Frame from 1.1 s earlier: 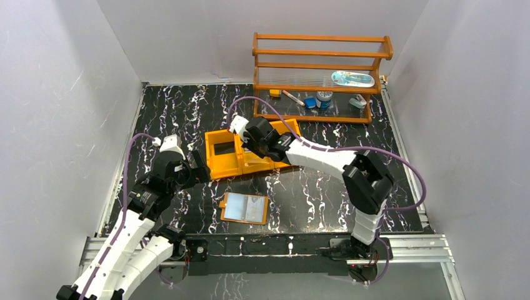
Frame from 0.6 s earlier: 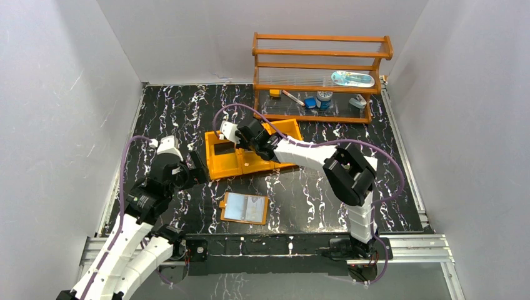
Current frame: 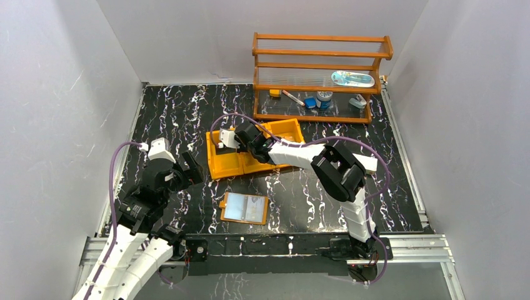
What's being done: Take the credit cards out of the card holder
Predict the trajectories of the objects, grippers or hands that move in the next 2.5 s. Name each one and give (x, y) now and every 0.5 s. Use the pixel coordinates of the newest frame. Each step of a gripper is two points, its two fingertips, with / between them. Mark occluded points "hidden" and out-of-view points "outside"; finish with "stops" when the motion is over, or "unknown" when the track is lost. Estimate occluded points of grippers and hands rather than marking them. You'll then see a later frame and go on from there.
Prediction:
robot's right gripper: (254, 137)/(254, 137) (254, 139)/(254, 137) (256, 143)/(257, 137) (257, 144)/(259, 137) (257, 147)/(260, 138) (255, 138)/(266, 128)

